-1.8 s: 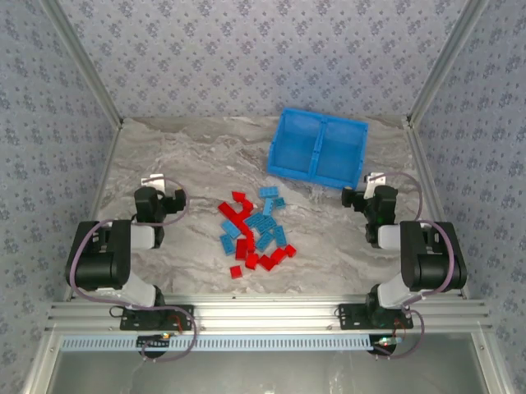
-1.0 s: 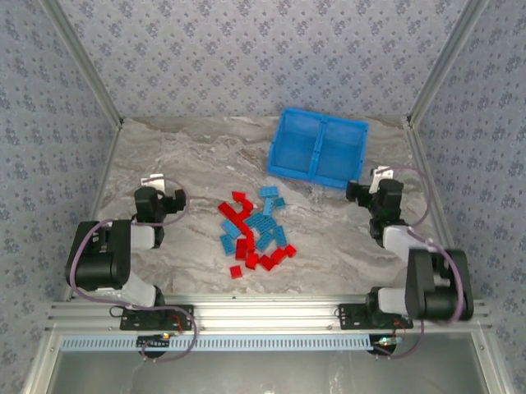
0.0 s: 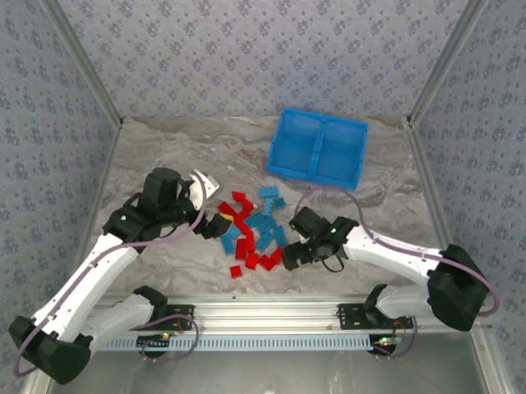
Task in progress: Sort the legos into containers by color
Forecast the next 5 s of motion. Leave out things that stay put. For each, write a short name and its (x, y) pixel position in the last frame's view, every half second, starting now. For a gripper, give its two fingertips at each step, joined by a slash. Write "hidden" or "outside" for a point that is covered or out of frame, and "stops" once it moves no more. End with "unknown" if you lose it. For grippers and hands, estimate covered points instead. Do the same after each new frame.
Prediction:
small red lego brick: hidden hidden hidden (296, 214) hidden hidden (322, 165) stops
red lego brick: (279, 255) (276, 254) (275, 252) (275, 252) (275, 252) (275, 252) (275, 252) (275, 252) (275, 253) hidden (330, 160)
robot's left gripper: (210, 194)/(230, 217) (207, 204)/(226, 228) (206, 202)/(226, 227) (207, 202)/(226, 227) (206, 202)/(225, 227) (207, 202)/(226, 227) (206, 201)/(225, 226) (205, 200)/(225, 225) (203, 201)/(224, 225) (208, 202)/(226, 227) (210, 200)/(228, 227)
robot's right gripper: (290, 259)/(315, 250) (289, 260)/(303, 251) (289, 251)/(294, 248) (324, 175)/(330, 176) (334, 151)/(340, 154) (333, 145)/(342, 149) (294, 213)/(312, 215) (269, 247)/(294, 249) (273, 250)/(281, 251) (305, 211)/(314, 213) (338, 148)/(345, 151)

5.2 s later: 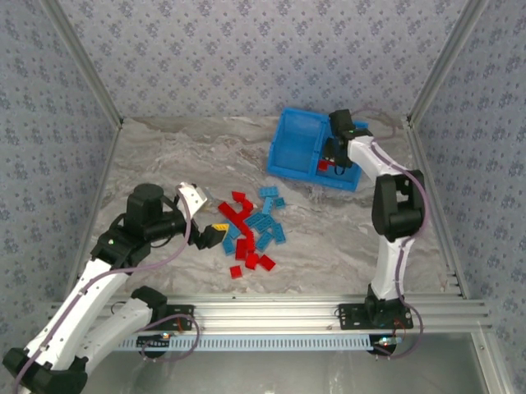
small red lego brick: (322, 165) (326, 161) (330, 158) (334, 154) (334, 154) (334, 154) (334, 154) (334, 154) (334, 154) hidden (334, 154)
red lego brick: (266, 263) (266, 263) (266, 263) (266, 263) (286, 231) (307, 200) hidden (325, 159) (325, 159) hidden (325, 159)
robot's left gripper: (209, 199)/(227, 225) (206, 198)/(226, 222) (204, 196)/(226, 216) (204, 196)/(226, 216) (204, 198)/(226, 217) (204, 198)/(226, 217) (204, 198)/(226, 217) (202, 193)/(225, 211) (200, 192)/(223, 201) (202, 223)/(223, 216) (216, 247)/(231, 241)
robot's right gripper: (331, 156)/(337, 159) (327, 161)/(339, 166) (312, 159)/(328, 163) (267, 256)/(286, 248) (263, 269)/(274, 261) (275, 235)/(284, 232) (334, 158)/(343, 161) (328, 151)/(337, 156) (330, 142)/(343, 148) (307, 160)/(337, 170) (308, 198)/(339, 206)

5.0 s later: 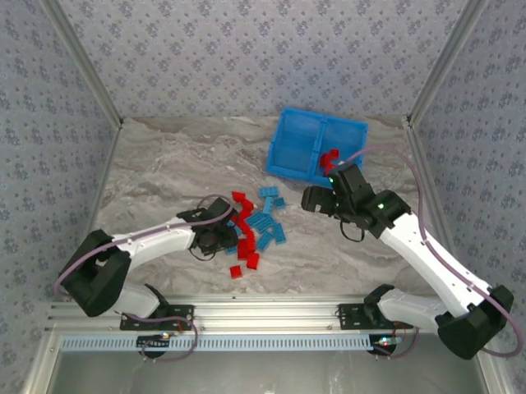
blue lego brick: (228, 244) (231, 245) hidden hidden hidden (292, 144) (292, 144) (292, 144) (292, 144) hidden hidden
robot's left gripper: (216, 247)/(231, 241) (226, 245)/(234, 242) (241, 210)/(248, 208) (292, 146)/(298, 149) (286, 146)/(296, 150) (279, 141)/(294, 145) (261, 194)/(275, 198) (265, 205)/(274, 207) (272, 194)/(277, 195) (296, 140)/(301, 141) (290, 147)/(298, 149)
robot's right gripper: (309, 199)/(339, 206) (316, 201)/(347, 208) (325, 202)/(357, 208) (328, 198)/(359, 207) (326, 199)/(358, 208) (327, 199)/(358, 209) (320, 200)/(351, 211) (322, 202)/(352, 213) (322, 203)/(352, 213) (321, 203)/(351, 214) (326, 205)/(356, 216)

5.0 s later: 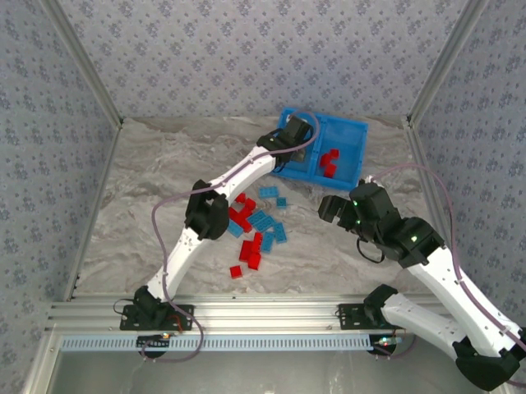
small blue lego brick: (281, 203) (281, 203) (281, 203) hidden hidden hidden (285, 153) stops
robot's left gripper: (290, 147)/(298, 149) (290, 141)/(301, 143) (225, 149)/(246, 155) (195, 197)/(225, 204) (193, 198)/(225, 204) (194, 199)/(225, 205) (191, 205)/(221, 210) (228, 201)/(252, 219) (258, 185)/(265, 206) (265, 181)/(268, 201) (265, 187)/(267, 201)
robot's right gripper: (326, 205)/(356, 216) (325, 206)/(355, 216) (284, 210)/(314, 212) (272, 203)/(293, 203) (281, 201)/(290, 201) (286, 141)/(294, 141) (285, 143)/(297, 143) (294, 143)/(313, 141) (330, 186)/(364, 187) (339, 196)/(373, 199) (339, 196)/(373, 200)

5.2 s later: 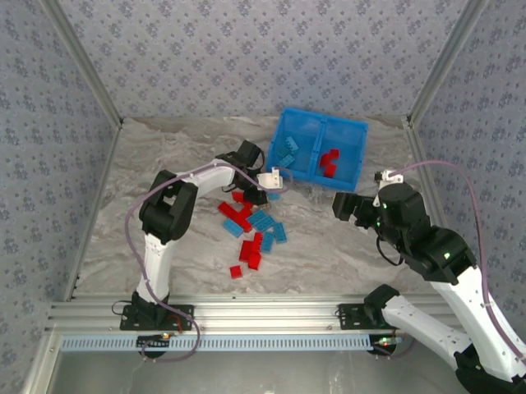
blue lego brick: (270, 195) hidden hidden (301, 166) stops
small red lego brick: (249, 203) (252, 201) (253, 200) (253, 200) (253, 200) hidden (253, 201) (259, 201) hidden hidden (340, 161)
robot's left gripper: (265, 191)/(266, 200) (270, 185)/(271, 192) (296, 129)/(300, 136) (295, 143)/(305, 153) (280, 117)/(297, 131) (202, 176)/(229, 197) (179, 215)/(206, 235) (180, 215)/(208, 234) (180, 203)/(211, 208) (184, 206)/(215, 206) (189, 211)/(220, 210)
robot's right gripper: (339, 196)/(373, 201) (342, 196)/(375, 202) (344, 196)/(376, 204) (346, 198)/(377, 207) (326, 200)/(357, 204) (263, 202)/(291, 197) (246, 199)/(265, 194) (250, 200)/(258, 197) (297, 152)/(308, 151) (333, 158)/(343, 159) (336, 146)/(348, 147)

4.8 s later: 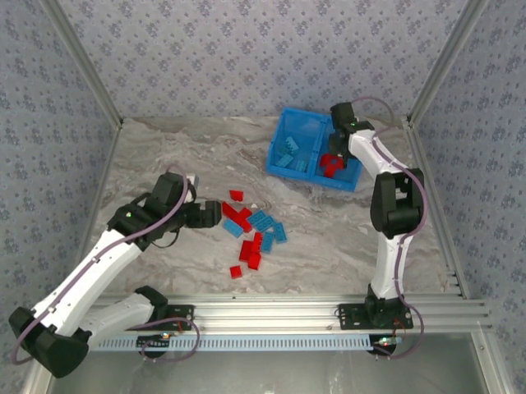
red lego brick: (237, 195) (237, 195) (237, 195) (237, 195) (238, 195) hidden hidden hidden (325, 173) stops
robot's left gripper: (184, 210)/(215, 210) (201, 197)/(231, 195) (224, 192)/(250, 191) (229, 193)/(245, 193) (232, 191)/(244, 191) (316, 135)/(329, 140) (323, 148)/(337, 154) (322, 136)/(345, 144) (223, 124)/(255, 129) (194, 189)/(226, 196) (194, 190)/(225, 196)
robot's right gripper: (337, 150)/(350, 152) (331, 151)/(351, 154) (340, 183)/(372, 189) (340, 185)/(373, 191) (341, 185)/(373, 192) (355, 186)/(386, 197) (354, 192)/(386, 203) (354, 194)/(385, 205) (303, 215)/(333, 214) (280, 242)/(302, 237) (276, 242)/(292, 238)

